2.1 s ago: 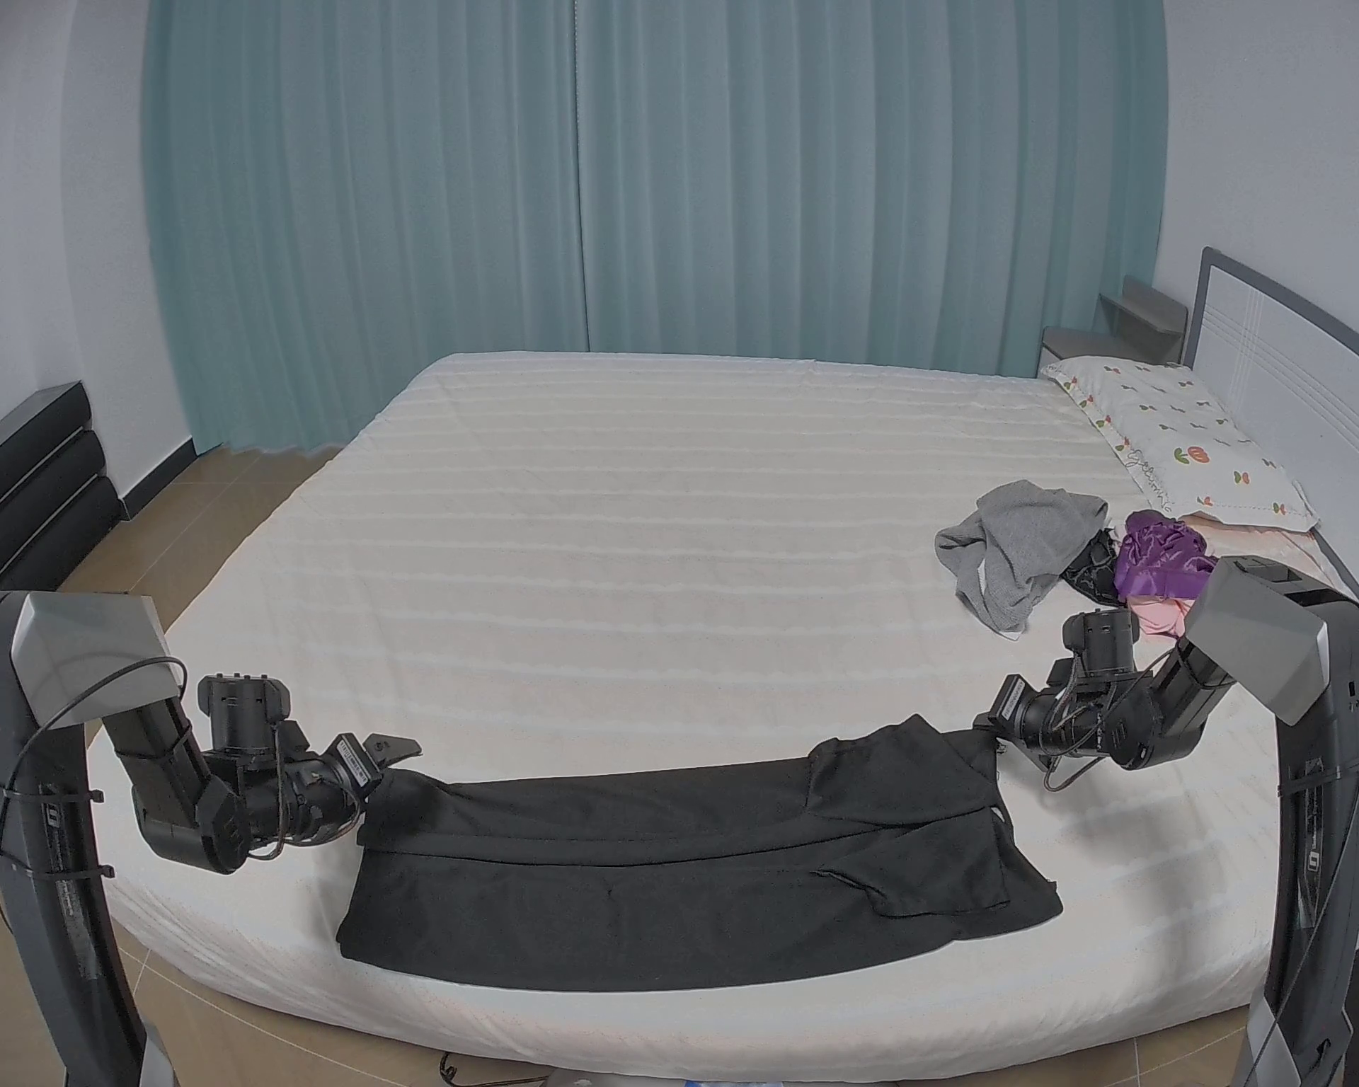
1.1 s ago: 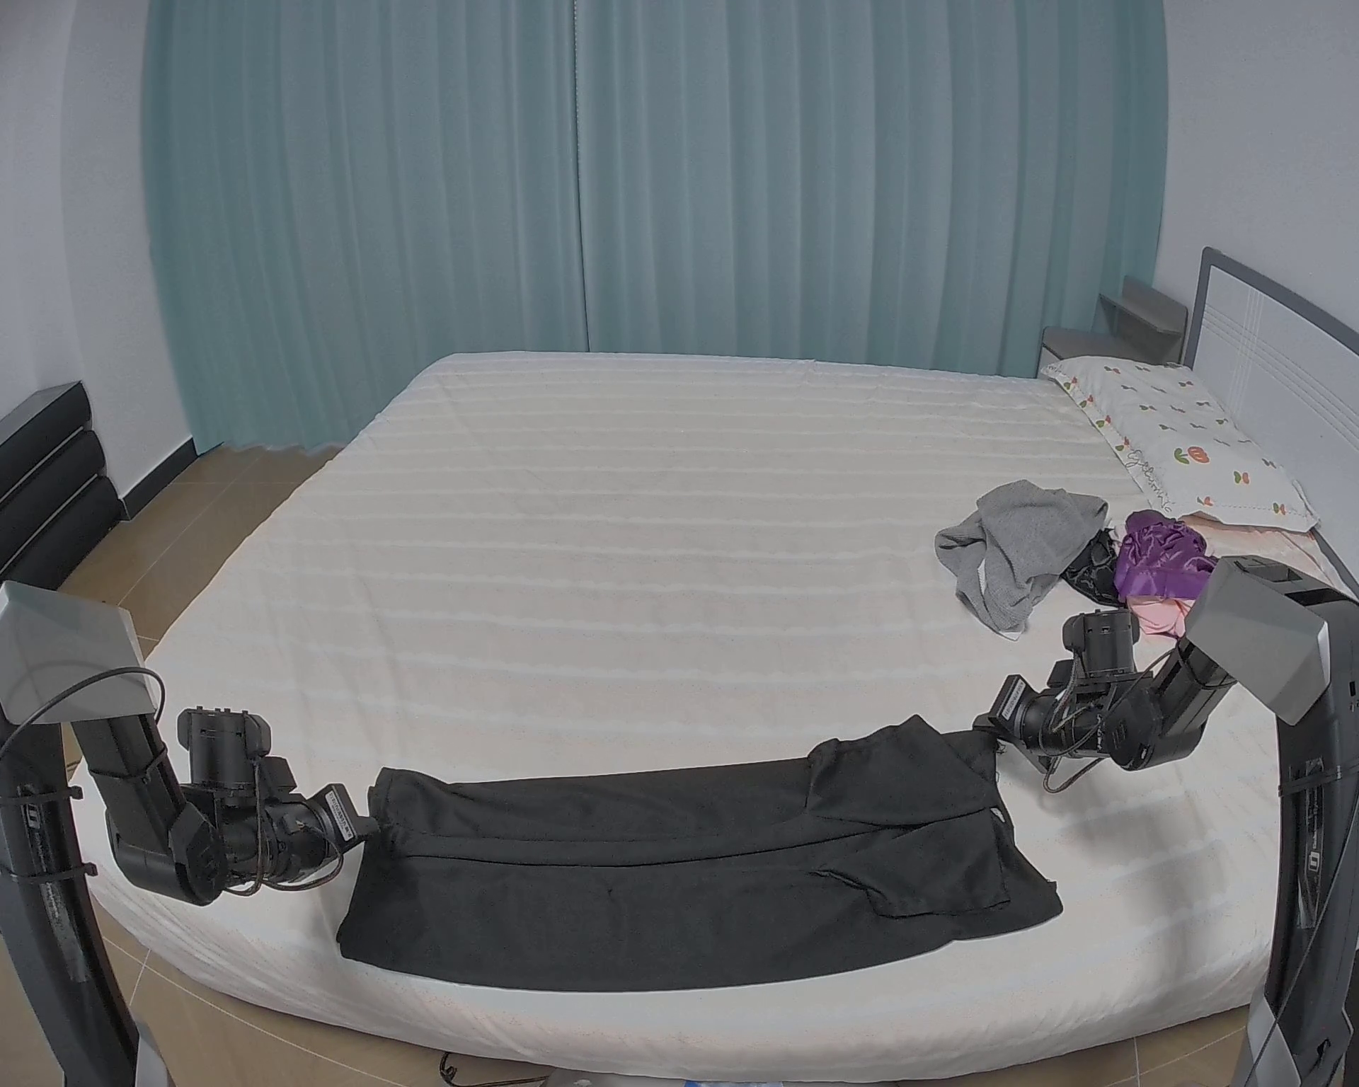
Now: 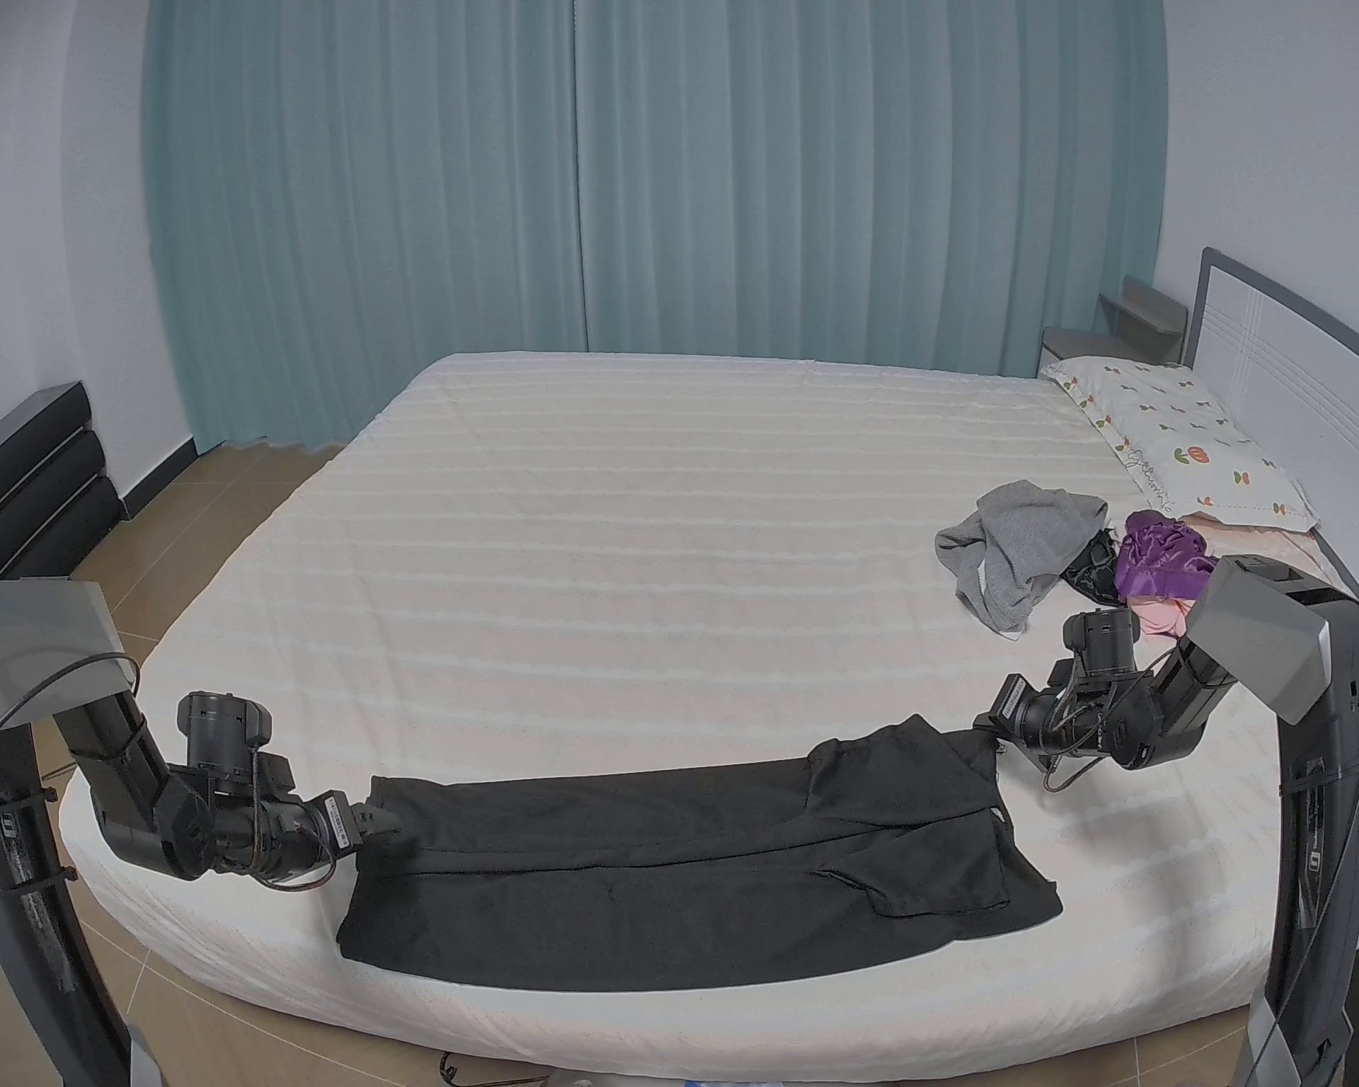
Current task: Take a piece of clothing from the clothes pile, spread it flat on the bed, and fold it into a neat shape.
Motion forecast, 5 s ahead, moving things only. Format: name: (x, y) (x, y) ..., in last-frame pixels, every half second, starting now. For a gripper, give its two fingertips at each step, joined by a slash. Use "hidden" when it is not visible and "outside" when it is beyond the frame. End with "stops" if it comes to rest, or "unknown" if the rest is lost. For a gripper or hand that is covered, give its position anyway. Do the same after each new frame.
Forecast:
black garment: (701, 868) (701, 868) (700, 867) (697, 860) (695, 846) (697, 842) (700, 840) (702, 824) (705, 807) (705, 786) (705, 783)
robot's left gripper: (336, 853)/(396, 827) (351, 798)/(412, 752) (383, 789)/(395, 783) (372, 760)/(376, 757) (374, 724)/(377, 721) (387, 722)/(390, 719) (357, 760)/(410, 703) (339, 820)/(392, 755) (345, 873)/(402, 811) (354, 868)/(416, 810) (386, 827)/(399, 816)
robot's right gripper: (980, 724)/(983, 727) (978, 722)/(982, 726) (978, 723)/(981, 726) (982, 720)/(985, 724) (989, 716)/(992, 720) (994, 721)/(999, 726) (974, 698)/(1024, 751) (1007, 743)/(1050, 801) (1009, 782)/(1048, 846) (993, 804)/(1035, 865) (975, 827)/(1027, 881)

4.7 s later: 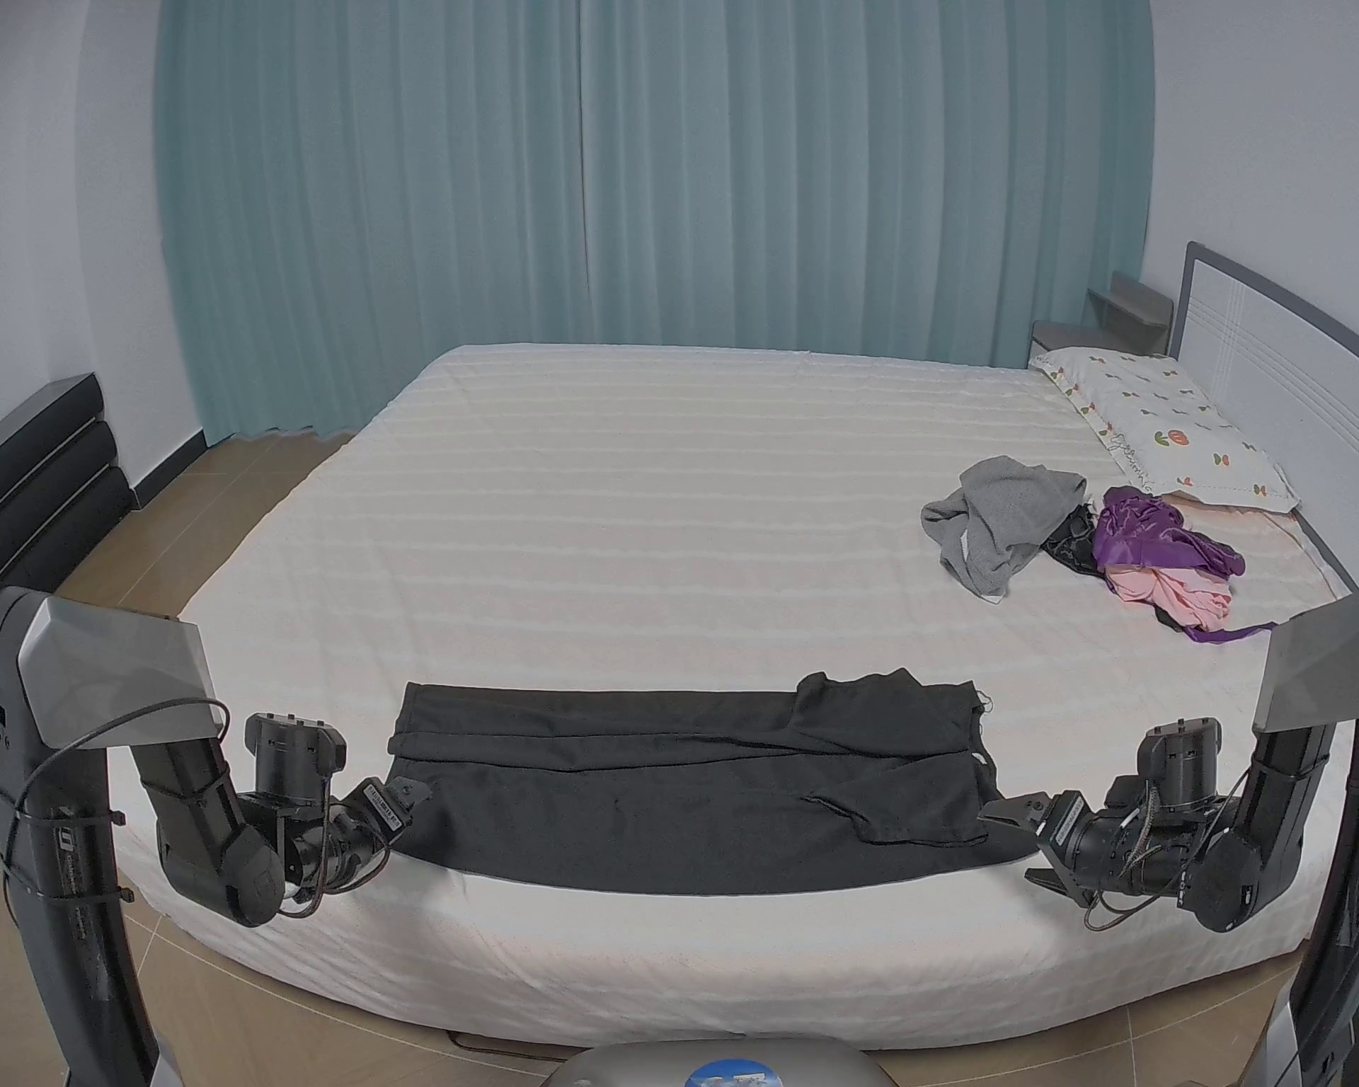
black garment: (705, 783) (705, 783) (703, 783) (700, 782) (699, 787) (701, 801) (705, 814) (708, 817) (710, 824) (711, 841) (711, 847)
robot's left gripper: (361, 850)/(424, 794) (387, 824)/(391, 821) (386, 828)/(390, 825) (382, 826)/(385, 823) (365, 827)/(368, 825) (363, 862)/(367, 860) (371, 893)/(375, 891) (335, 889)/(414, 855) (338, 844)/(404, 788) (367, 826)/(432, 773) (383, 815)/(449, 766)
robot's right gripper: (985, 813)/(1029, 872) (960, 831)/(1016, 881) (941, 822)/(998, 868) (974, 852)/(977, 855) (994, 860)/(997, 862) (1005, 881)/(1009, 883) (1015, 894)/(1019, 896) (995, 858)/(1060, 888) (1029, 796)/(1085, 836) (981, 801)/(1038, 827) (961, 817)/(1020, 827)

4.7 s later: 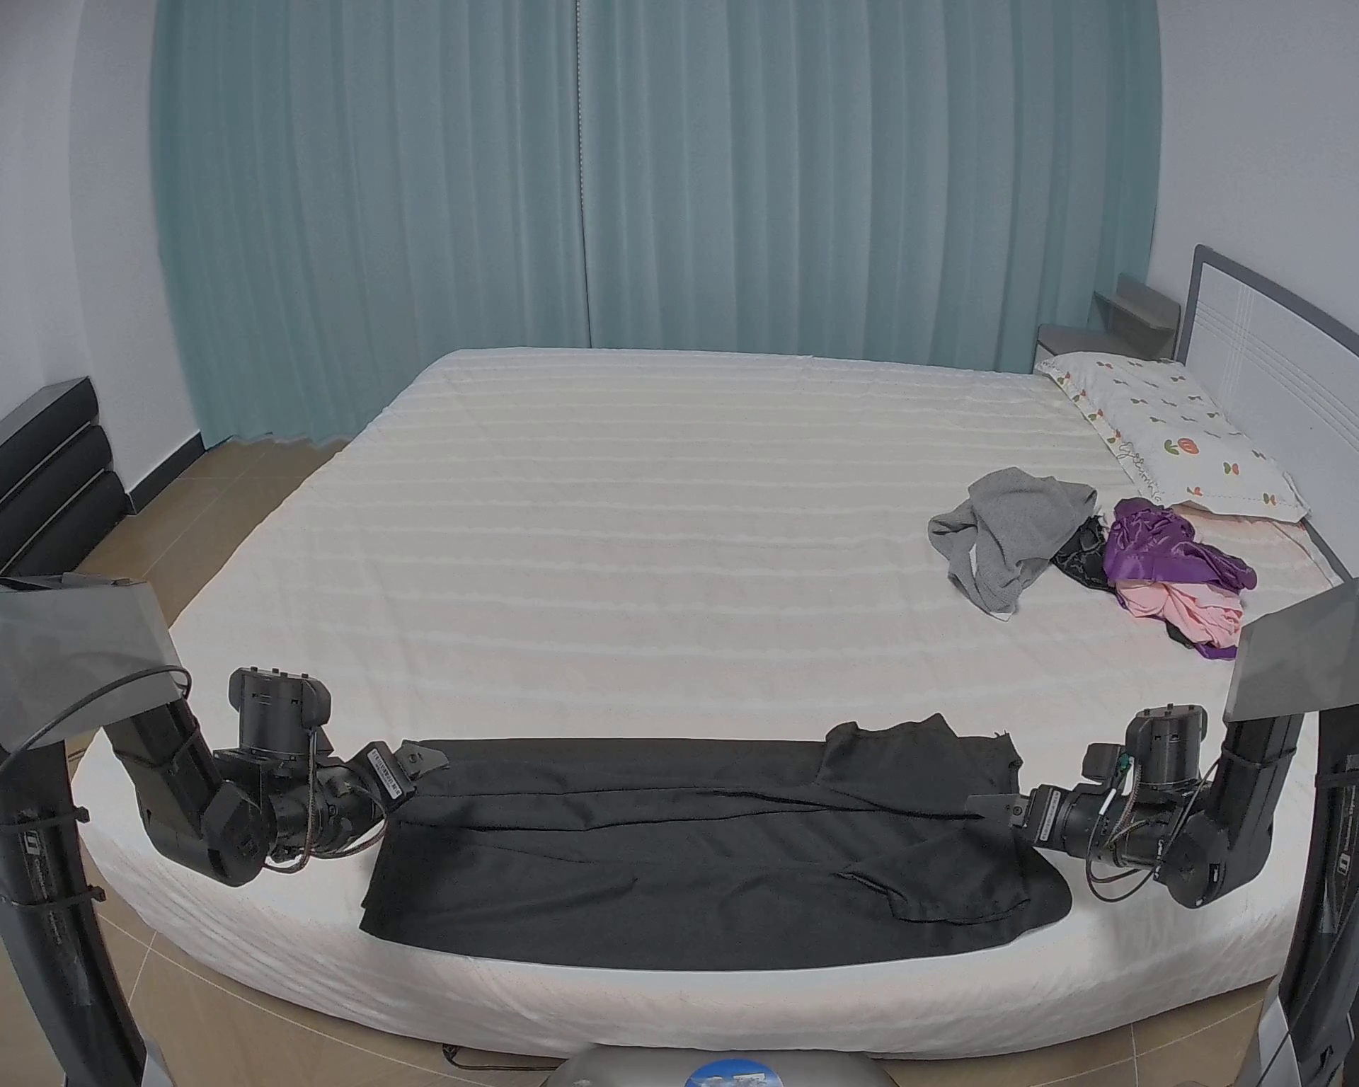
robot's left gripper: (377, 815)/(443, 764) (383, 816)/(449, 767) (383, 825)/(451, 781) (412, 824)/(431, 813) (396, 829)/(400, 826) (395, 824)/(399, 822) (366, 841)/(432, 794) (363, 818)/(424, 764) (364, 814)/(426, 760) (367, 813)/(429, 760) (379, 817)/(442, 765)
robot's right gripper: (971, 803)/(1029, 819) (967, 827)/(1015, 831) (1007, 823)/(1010, 823) (1009, 824)/(1012, 825) (1011, 807)/(1014, 808) (1005, 806)/(1009, 808) (986, 770)/(1036, 792) (954, 767)/(1006, 795) (972, 793)/(976, 795) (987, 788)/(990, 789) (984, 793)/(988, 794)

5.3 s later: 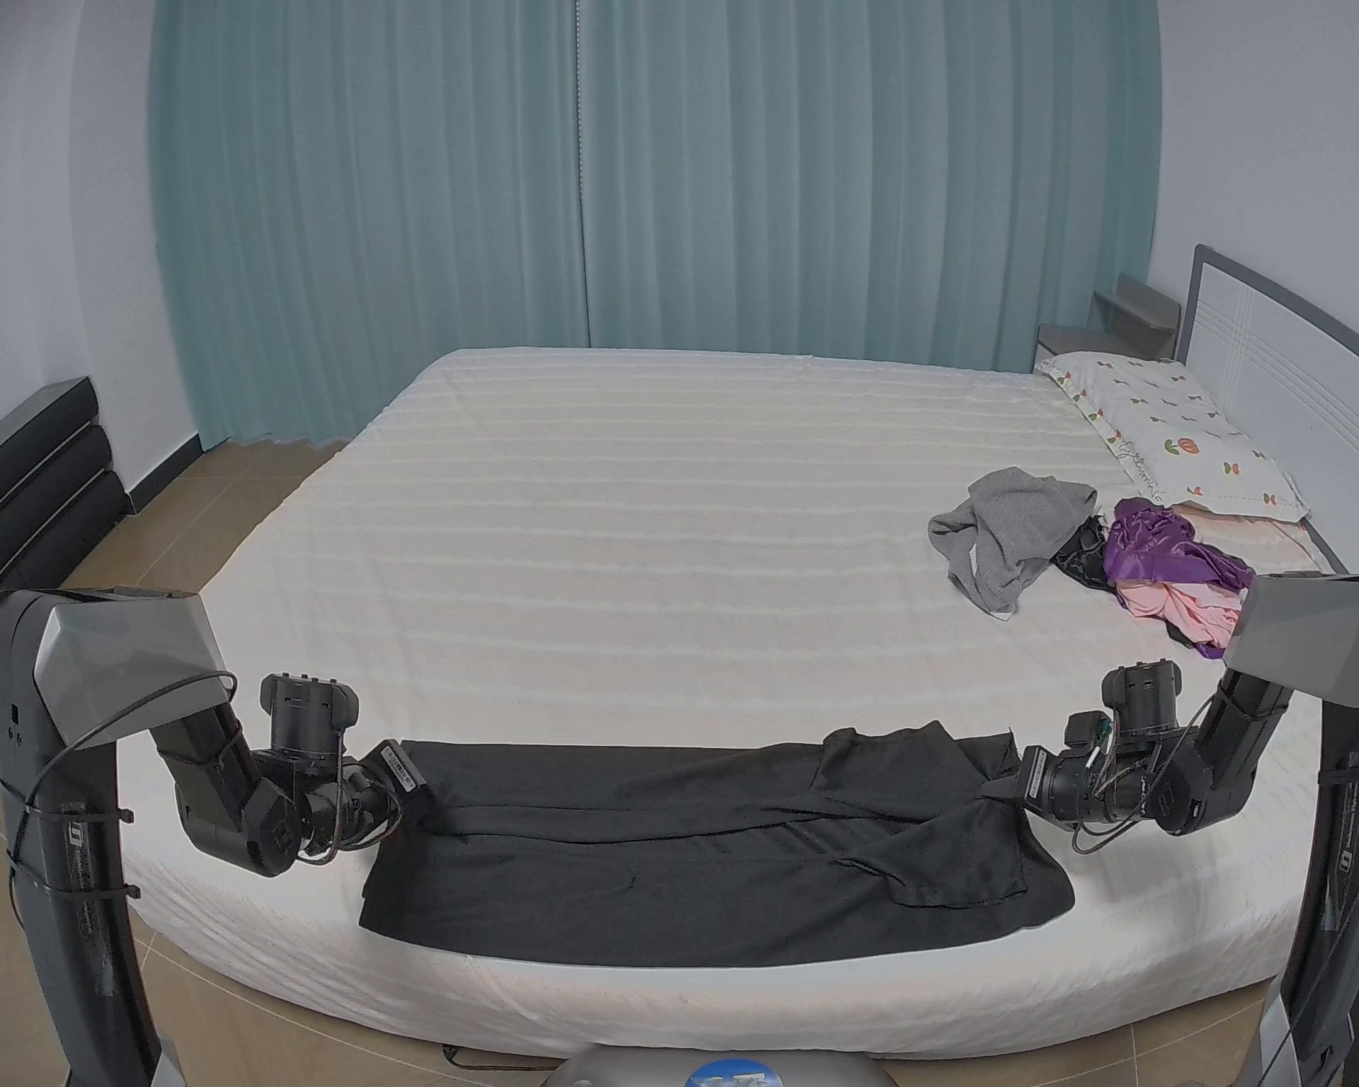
robot's left gripper: (403, 792)/(417, 781) (393, 760)/(397, 757) (392, 783)/(396, 779) (382, 807)/(411, 781) (367, 771)/(427, 717) (393, 753)/(431, 728) (398, 734)/(402, 731) (398, 739)/(401, 736) (393, 741)/(401, 734) (363, 774)/(422, 722) (363, 783)/(423, 730)
robot's right gripper: (984, 792)/(988, 794) (991, 789)/(994, 791) (999, 796)/(1003, 798) (992, 804)/(1008, 811) (1000, 746)/(1052, 781) (1000, 723)/(1050, 760) (981, 726)/(1021, 753) (1007, 724)/(1011, 726) (1010, 720)/(1014, 724) (996, 702)/(1042, 752) (1016, 720)/(1055, 783)

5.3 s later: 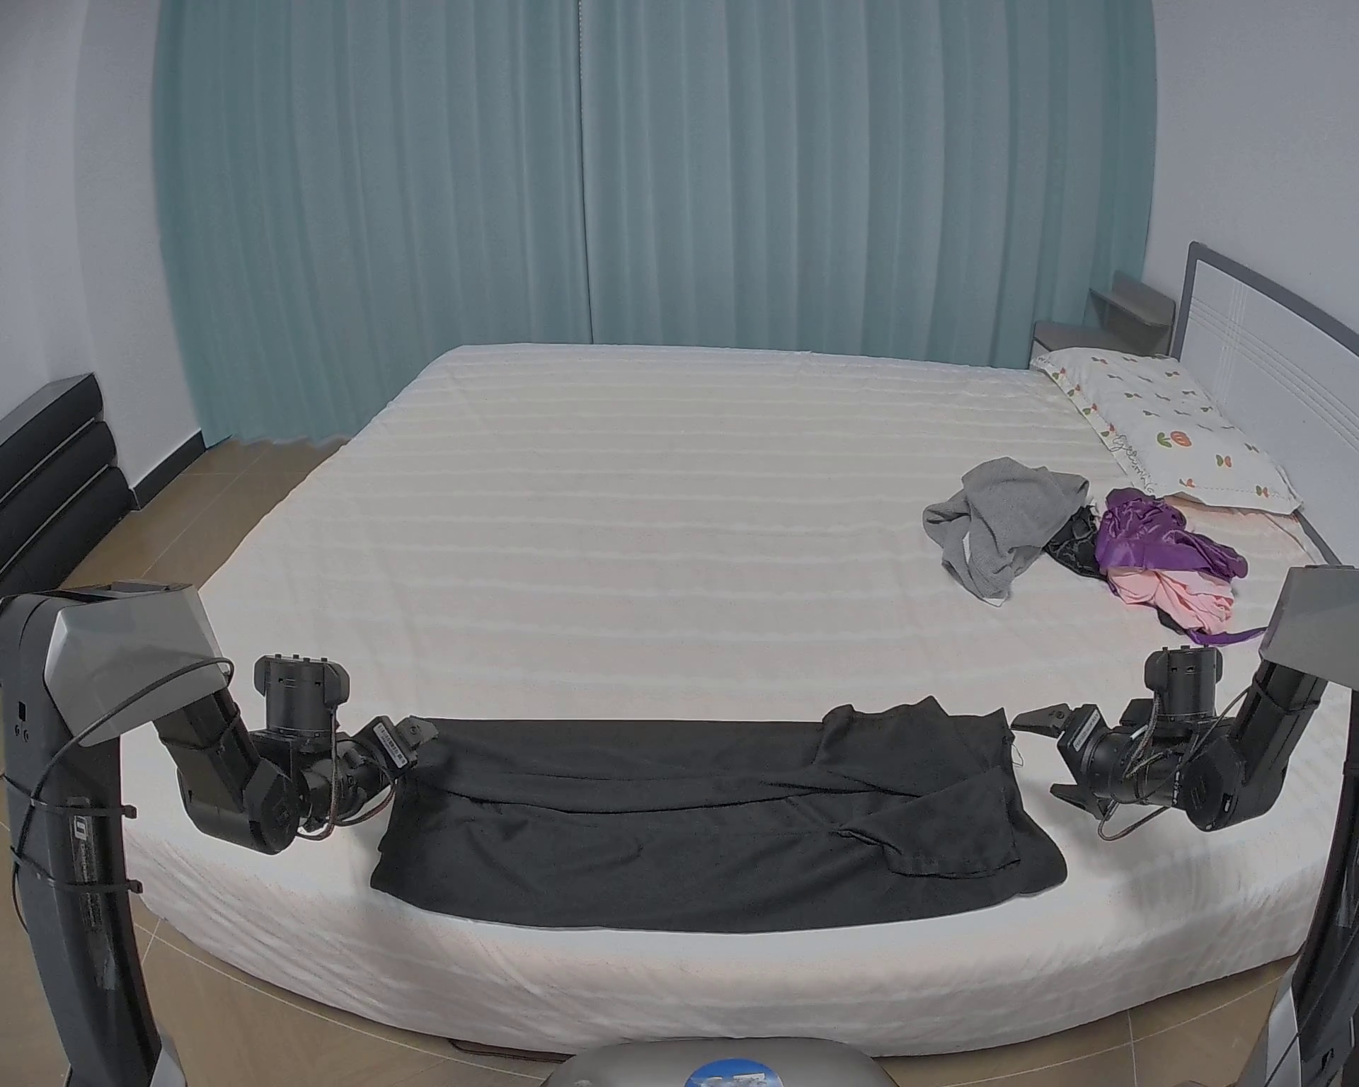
black garment: (713, 817) (713, 815) (713, 813) (713, 813) (714, 813) (714, 801) (711, 783) (705, 781) (671, 781) (624, 783) (588, 789)
robot's left gripper: (368, 783)/(431, 734) (385, 780)/(452, 739) (390, 797)/(462, 765) (422, 789)/(428, 787) (415, 776)/(420, 774) (415, 763)/(421, 760) (416, 747)/(421, 743) (419, 728)/(425, 724) (455, 709)/(461, 705) (524, 688)/(532, 684) (581, 684)/(589, 681)

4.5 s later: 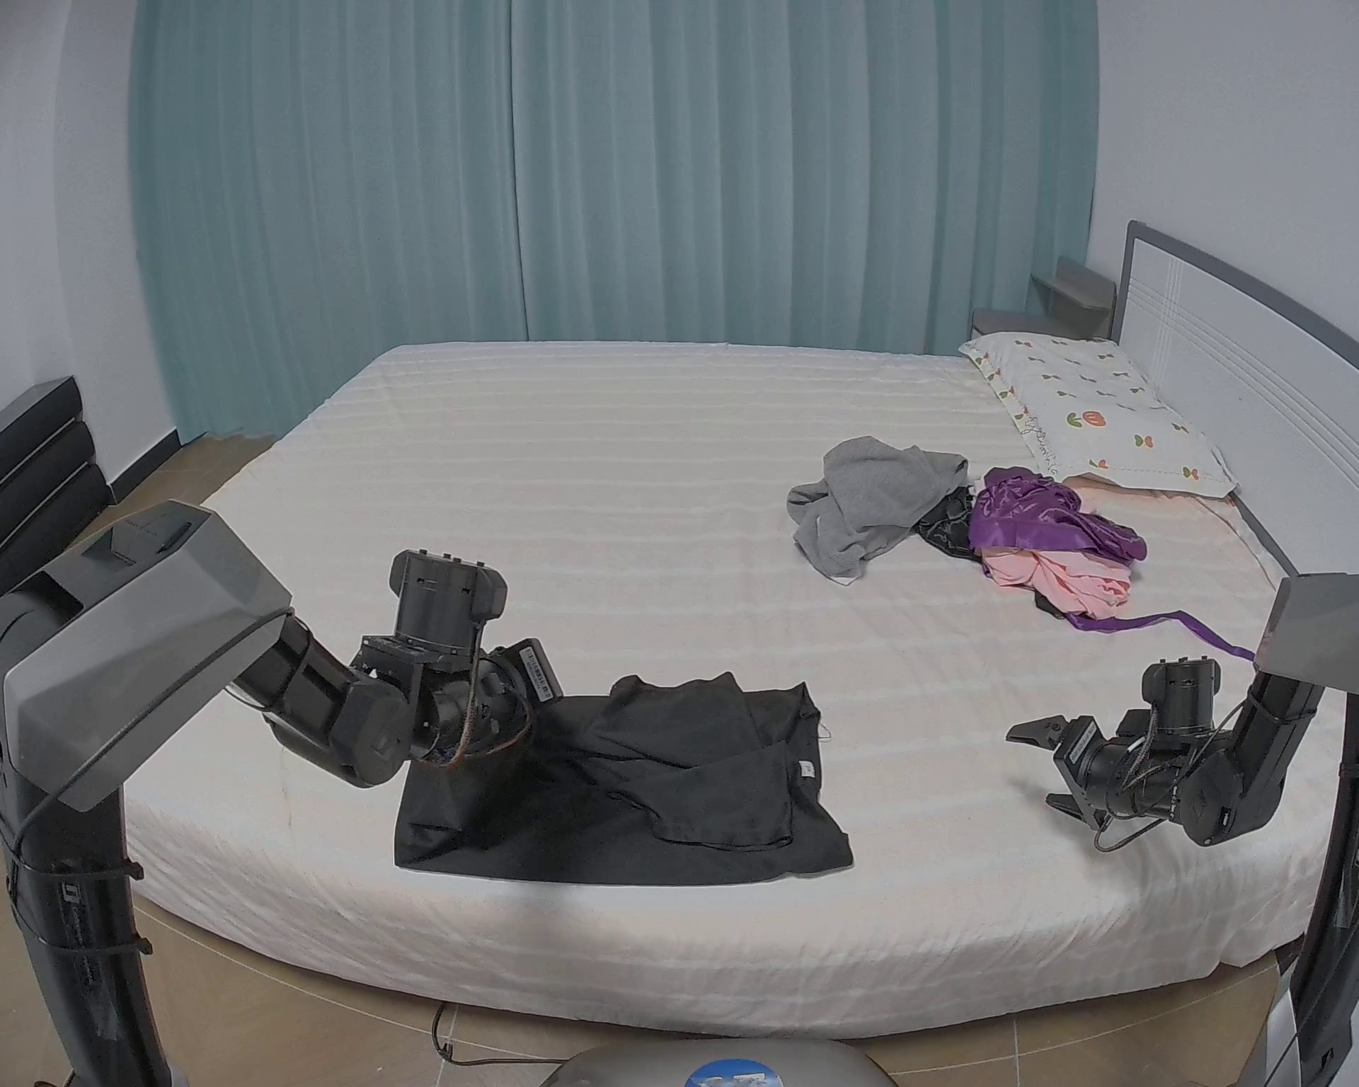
black garment: (624, 783) (588, 789) (552, 794) (539, 796) (543, 796) (601, 798) (697, 798) (762, 801) (773, 807) stops
robot's left gripper: (524, 688)/(532, 684) (581, 684)/(589, 681) (576, 718)/(651, 686) (530, 744)/(614, 688) (472, 775)/(537, 702) (438, 789)/(485, 705) (434, 799)/(479, 717) (434, 809)/(480, 728) stops
robot's right gripper: (1012, 736)/(1050, 798) (1012, 736)/(1050, 798) (1012, 738)/(1050, 799) (1011, 740)/(1050, 802) (1009, 741)/(1048, 801) (935, 749)/(989, 801) (823, 782)/(904, 811) (802, 808)/(894, 817) (840, 815)/(934, 816) (919, 844)/(1010, 845) (891, 803)/(969, 821)

